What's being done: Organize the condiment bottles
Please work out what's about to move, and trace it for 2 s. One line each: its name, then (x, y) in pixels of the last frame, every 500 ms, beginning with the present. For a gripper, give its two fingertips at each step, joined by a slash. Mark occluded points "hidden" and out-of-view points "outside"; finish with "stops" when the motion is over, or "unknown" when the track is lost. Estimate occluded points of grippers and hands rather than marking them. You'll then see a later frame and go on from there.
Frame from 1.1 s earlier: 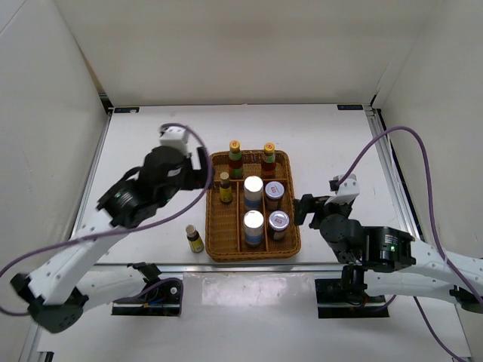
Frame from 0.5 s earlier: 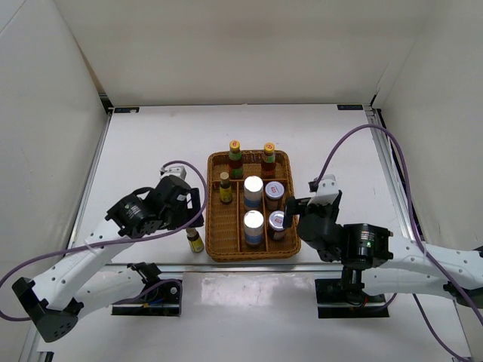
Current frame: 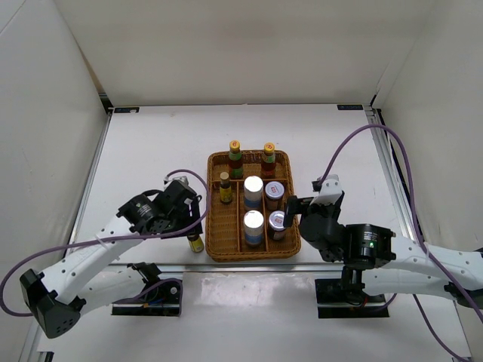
small yellow-labelled bottle: (195, 239) (195, 227) (213, 198) (219, 210) (220, 213)
robot's left gripper: (179, 234)/(201, 231) (190, 221)/(199, 221) (204, 188)/(214, 188) (212, 201)/(222, 202) (203, 187)/(231, 190)
robot's right gripper: (285, 202)/(315, 199) (286, 201)/(316, 198) (287, 201)/(317, 198) (291, 201)/(321, 199) (300, 196)/(332, 195)

